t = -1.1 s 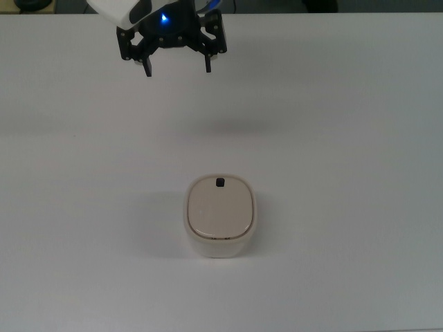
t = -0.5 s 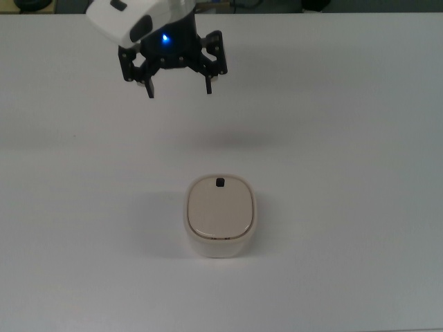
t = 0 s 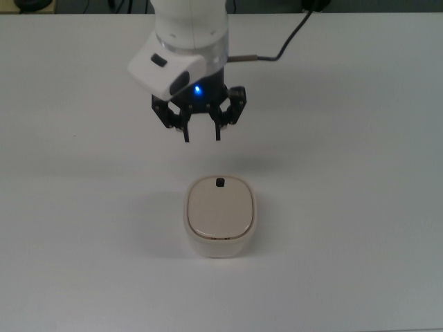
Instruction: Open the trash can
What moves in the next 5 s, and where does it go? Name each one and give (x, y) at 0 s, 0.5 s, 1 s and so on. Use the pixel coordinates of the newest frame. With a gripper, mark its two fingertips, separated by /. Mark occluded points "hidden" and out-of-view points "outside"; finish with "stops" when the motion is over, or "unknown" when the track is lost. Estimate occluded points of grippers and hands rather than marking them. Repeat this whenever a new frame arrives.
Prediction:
beige trash can lid: (220, 207) (220, 207) (220, 207) (220, 208) (220, 209) (220, 210) (221, 221) stops
gripper: (187, 140)/(217, 138) (213, 160)/(214, 160) (214, 182)/(215, 182) (220, 185)/(220, 185) (218, 188)/(218, 188) (212, 185)/(212, 185) (169, 115)/(187, 117) (126, 57)/(176, 60) (102, 44)/(159, 47) stops

